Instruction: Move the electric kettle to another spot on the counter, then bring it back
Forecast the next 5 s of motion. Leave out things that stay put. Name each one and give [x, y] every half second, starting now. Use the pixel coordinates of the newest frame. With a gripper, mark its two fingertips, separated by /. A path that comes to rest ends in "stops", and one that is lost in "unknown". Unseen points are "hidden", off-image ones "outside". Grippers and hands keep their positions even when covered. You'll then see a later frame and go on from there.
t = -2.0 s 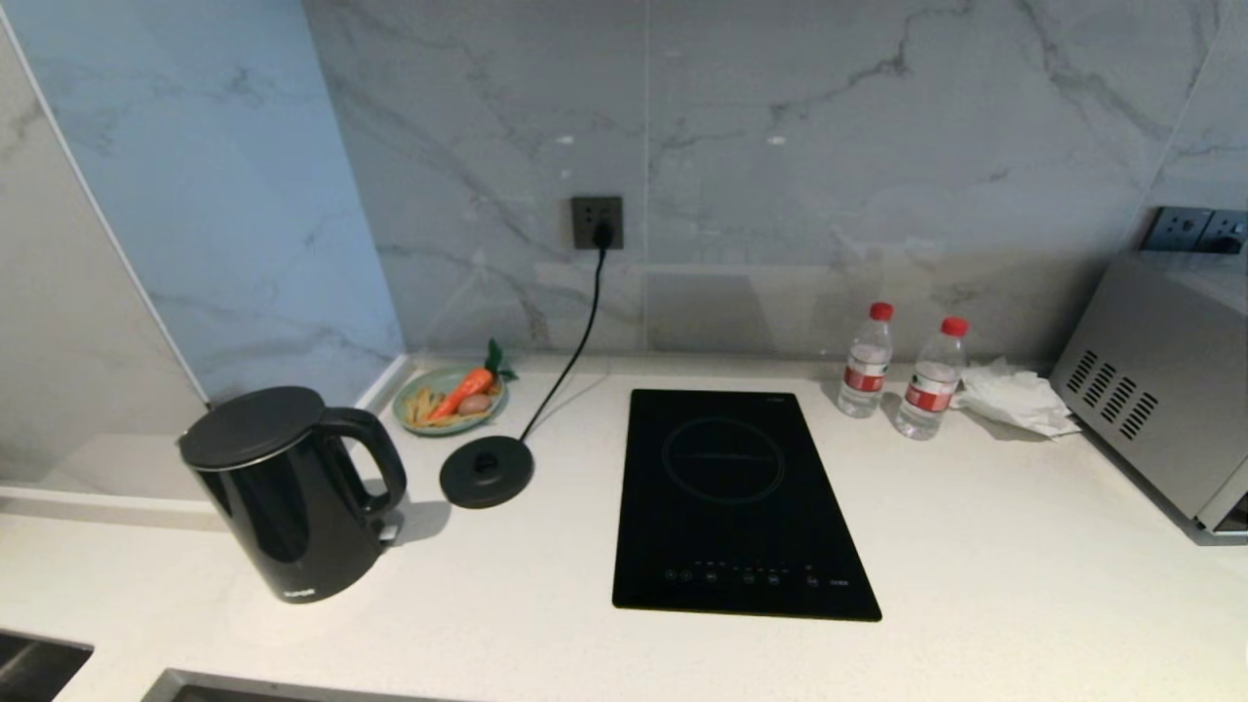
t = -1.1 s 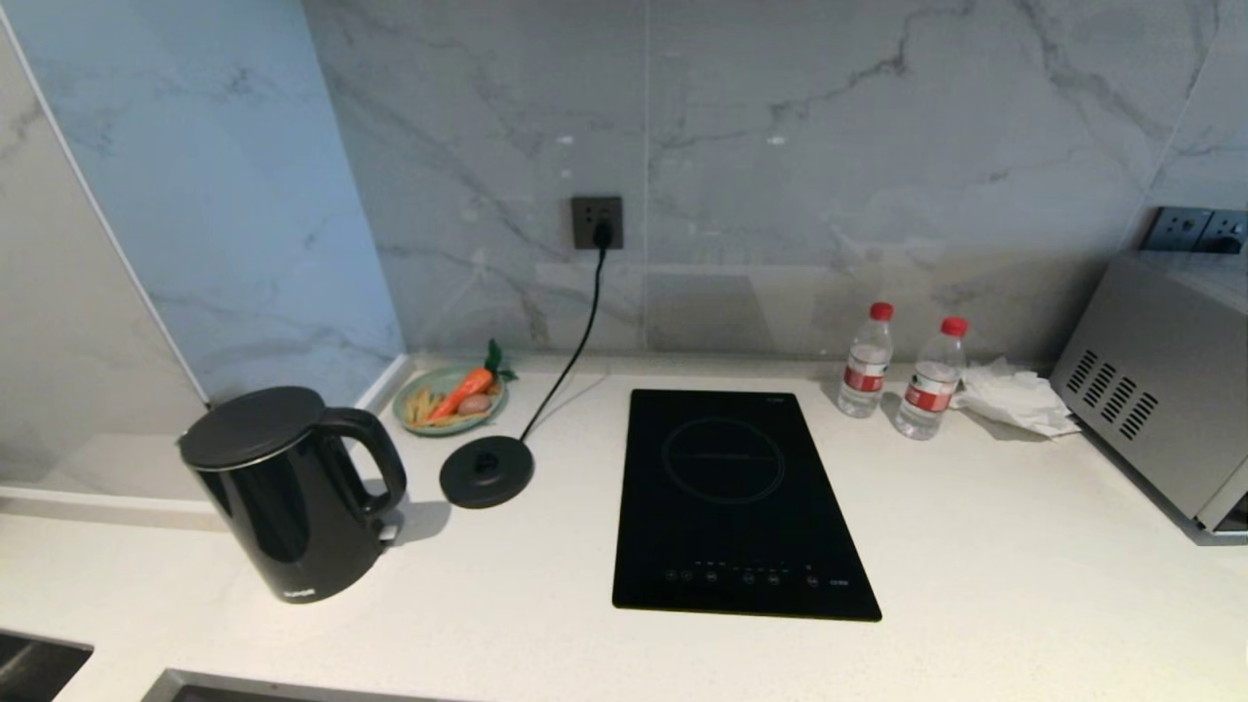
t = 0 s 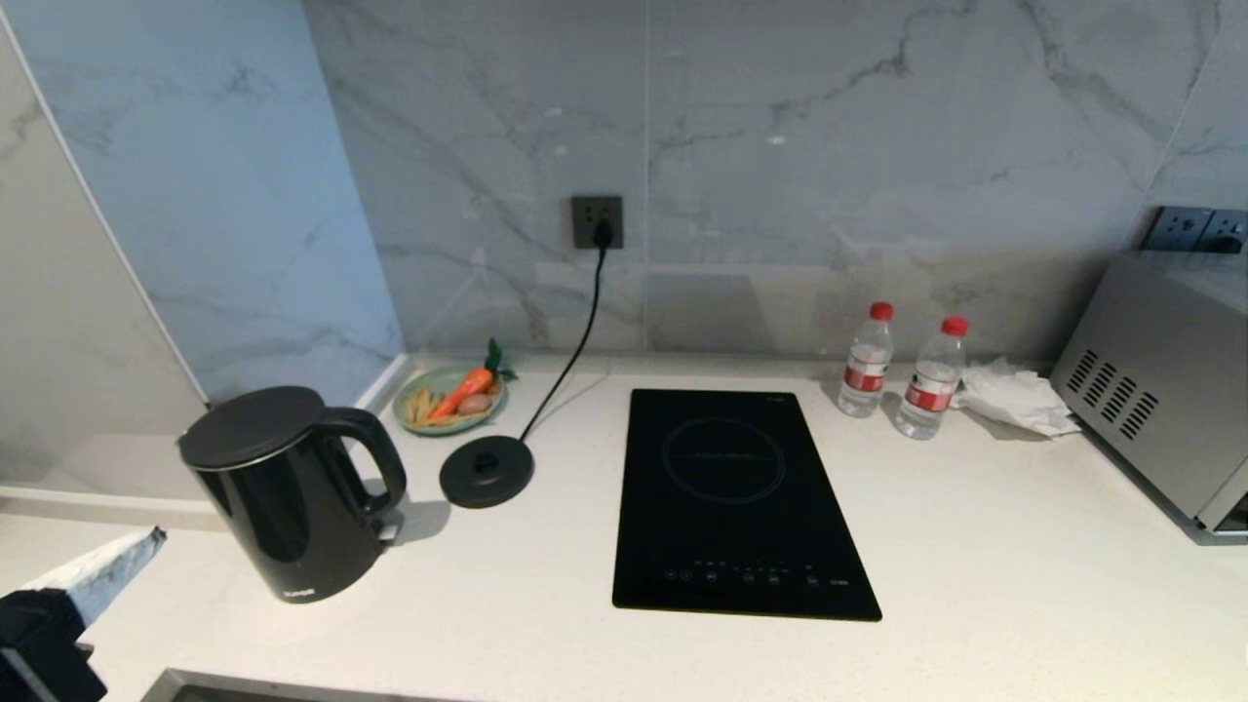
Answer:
robot's left gripper: [157, 527]/[161, 527] [317, 461]/[321, 460] [390, 498]/[393, 497] [426, 467]/[429, 466] [425, 469]/[428, 468] [405, 473]/[451, 464] [385, 477]/[459, 464] [369, 467]/[454, 450] [359, 468]/[449, 450] [369, 446]/[457, 429] [360, 424]/[446, 405]

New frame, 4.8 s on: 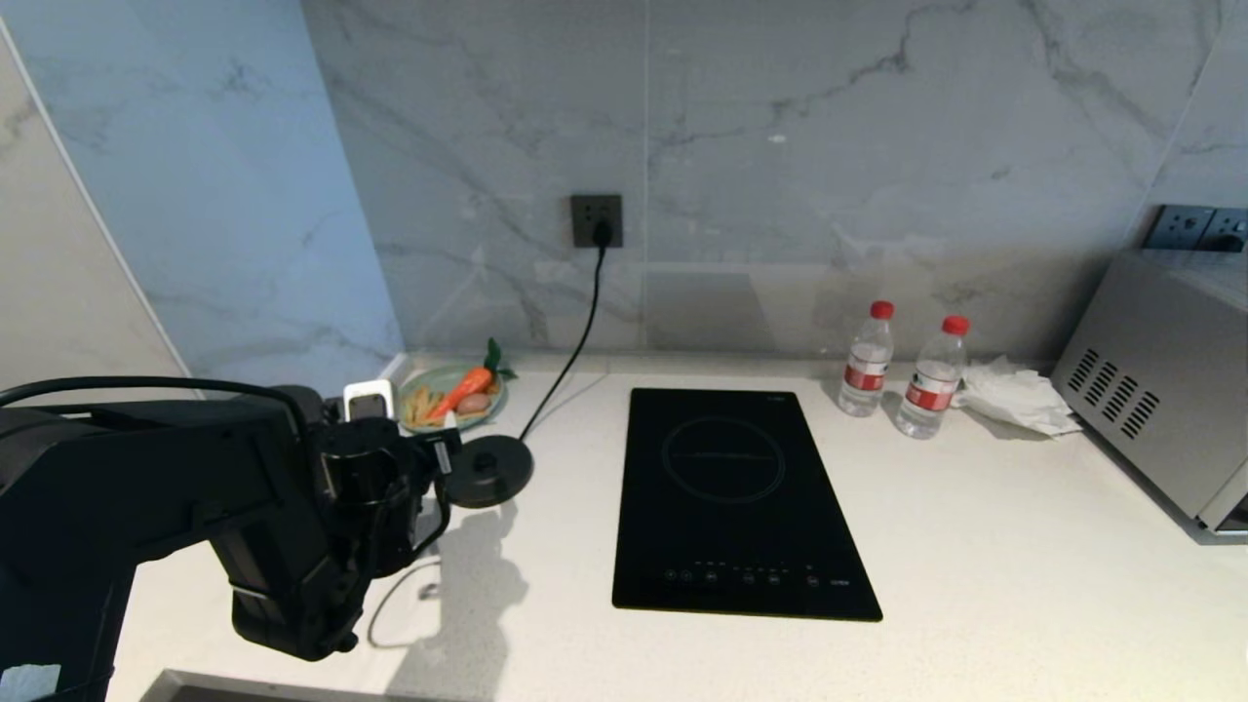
black electric kettle: [296, 491] [296, 491] [296, 491] [296, 491] [296, 491] [296, 491] [296, 491] [298, 489] [298, 483] [310, 460] [356, 447]
robot's left gripper: [360, 431]/[448, 413] [357, 412]/[441, 391] [346, 406]/[429, 385] [341, 410]/[425, 388] [344, 421]/[429, 402] [343, 419]/[428, 399] [353, 416]/[419, 401] [378, 414]/[398, 410] [376, 410]/[396, 405] [383, 380]/[405, 376] [434, 375]/[457, 373]

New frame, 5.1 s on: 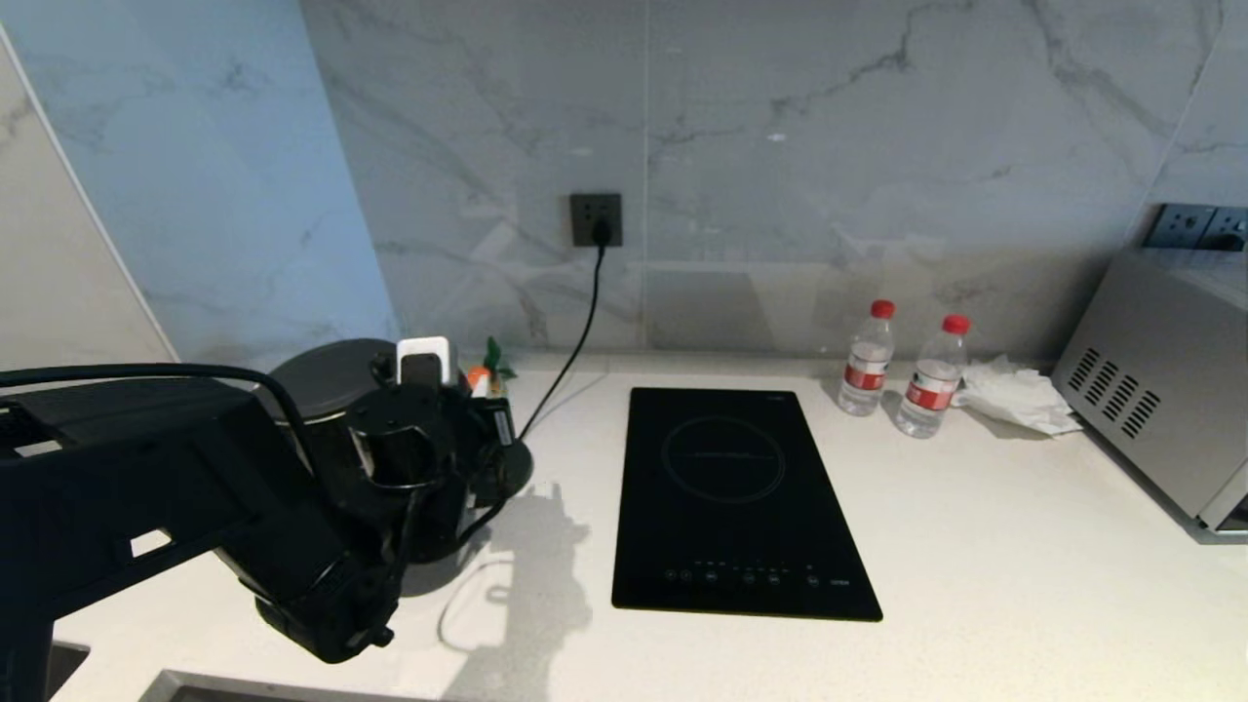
black electric kettle: [371, 445] [417, 422] [444, 403] [456, 403] [460, 419] [468, 419] [472, 421] stops
robot's left gripper: [451, 375]/[473, 372] [497, 356]/[518, 354] [523, 338]/[544, 337] [532, 339]/[553, 338] [530, 342]/[551, 341] [534, 346]/[555, 345] [533, 353]/[552, 352] [534, 362]/[554, 361] stops

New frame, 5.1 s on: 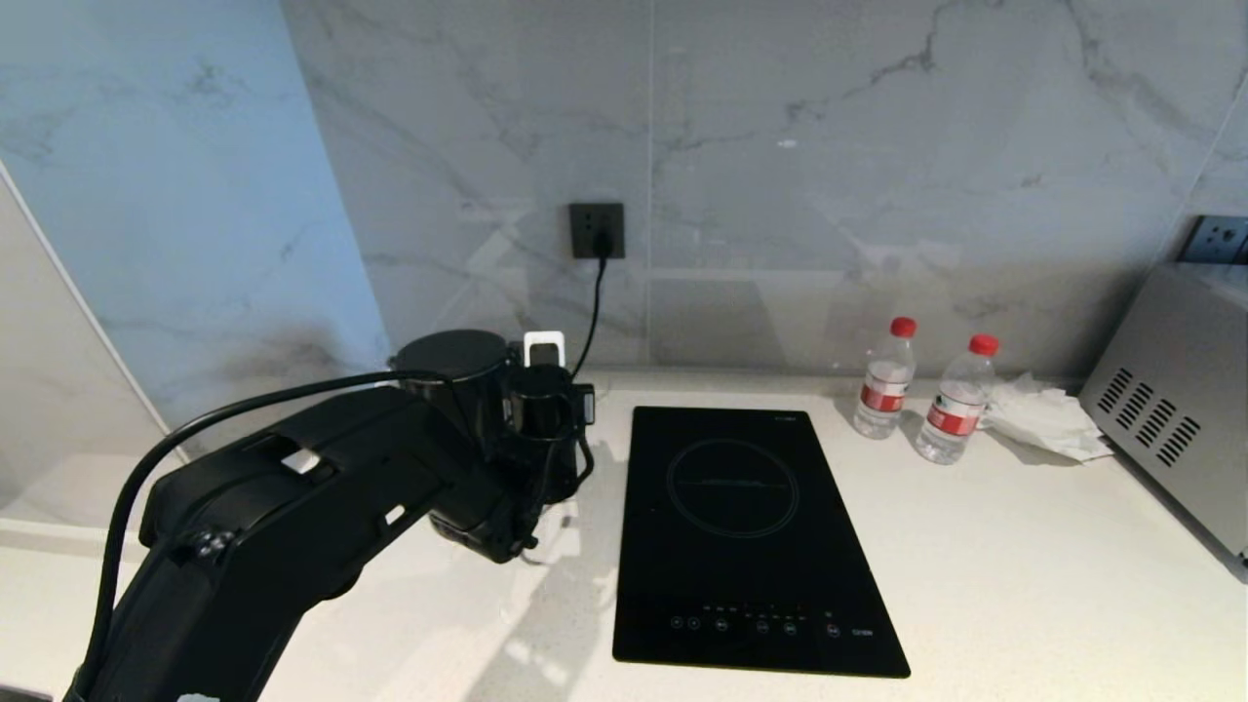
robot's left gripper: [534, 365]/[553, 364] [531, 373]/[555, 372] [514, 382]/[571, 379] [501, 400]/[572, 397] [506, 414]/[583, 412] [519, 444]/[603, 447] [545, 488]/[630, 501] [577, 491]/[656, 507] [588, 485]/[664, 501] [600, 480]/[676, 488] [614, 478]/[692, 477]

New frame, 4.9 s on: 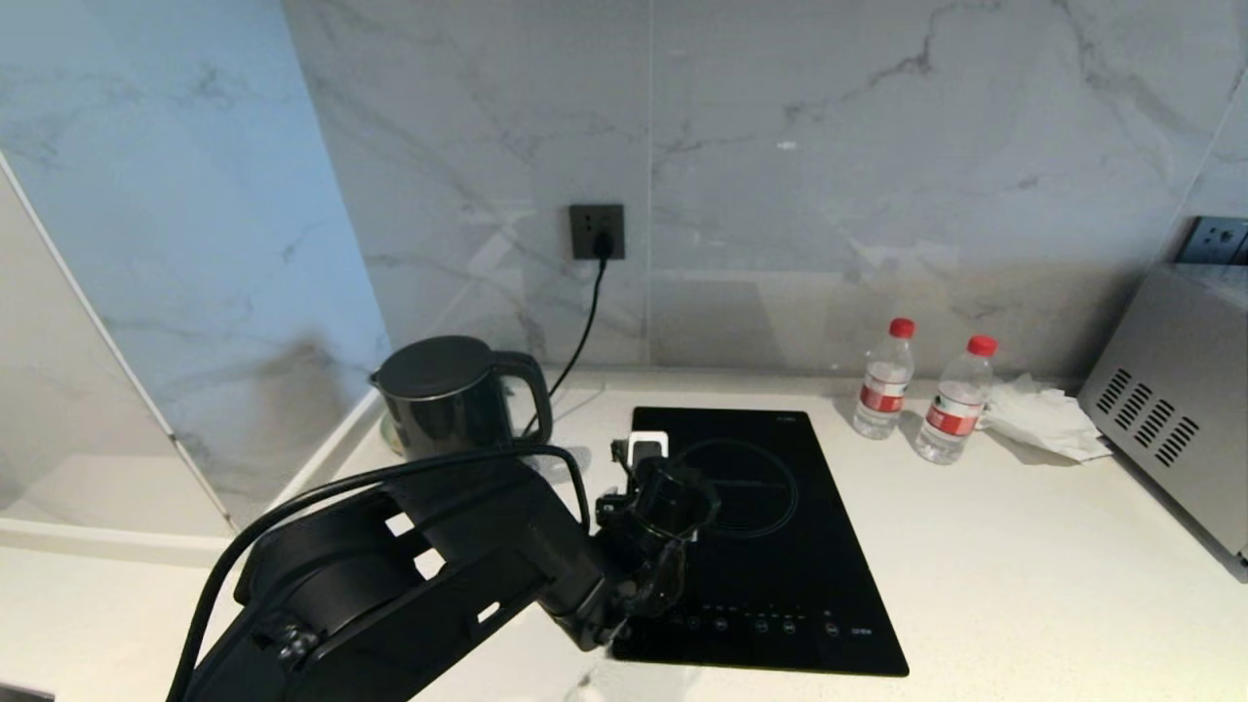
robot's left gripper: [614, 483]/[692, 483] [591, 467]/[664, 460] [573, 462]/[645, 453] [566, 455]/[637, 446] [558, 453]/[629, 444] [546, 455]/[615, 445] [542, 453]/[611, 443] [541, 457]/[610, 448] stops

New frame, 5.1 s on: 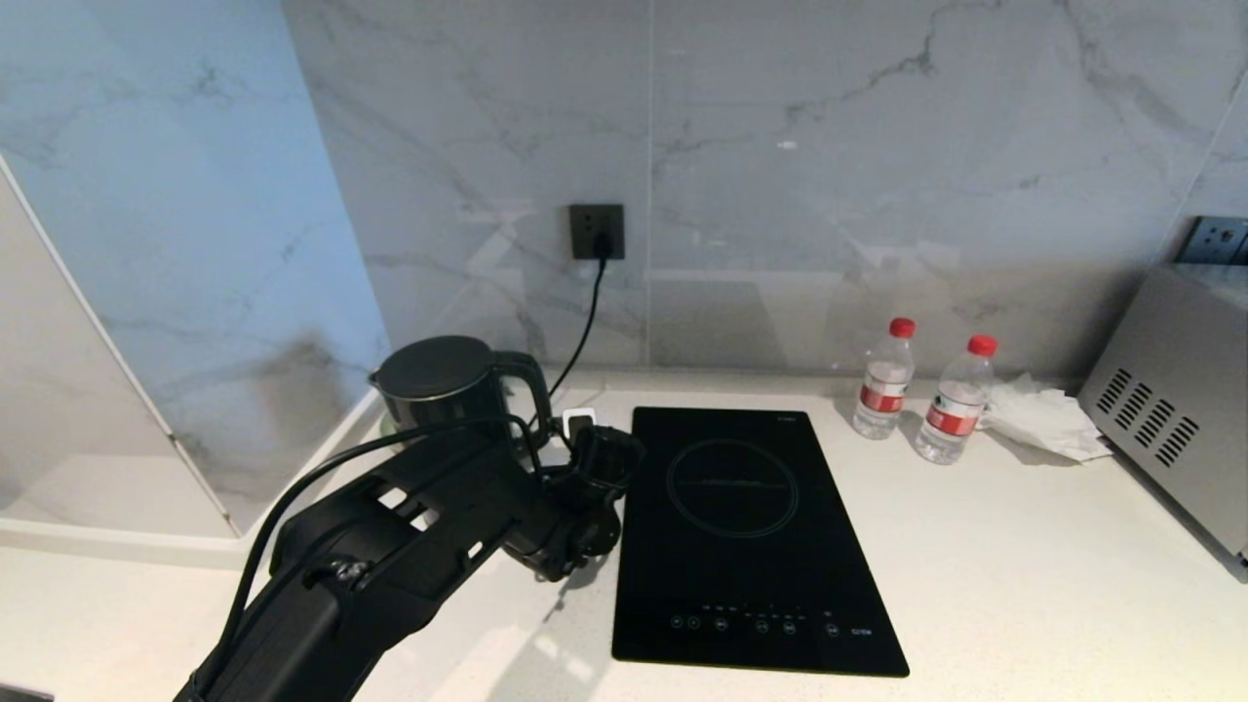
robot's left gripper: [537, 459]/[606, 450] [538, 456]/[607, 448] [537, 460]/[604, 453] [542, 457]/[610, 447] [533, 453]/[600, 442] [536, 457]/[603, 449] [536, 461]/[603, 452] [563, 473]/[634, 467] [540, 480]/[610, 475] [530, 474]/[598, 469] [536, 486]/[605, 483]

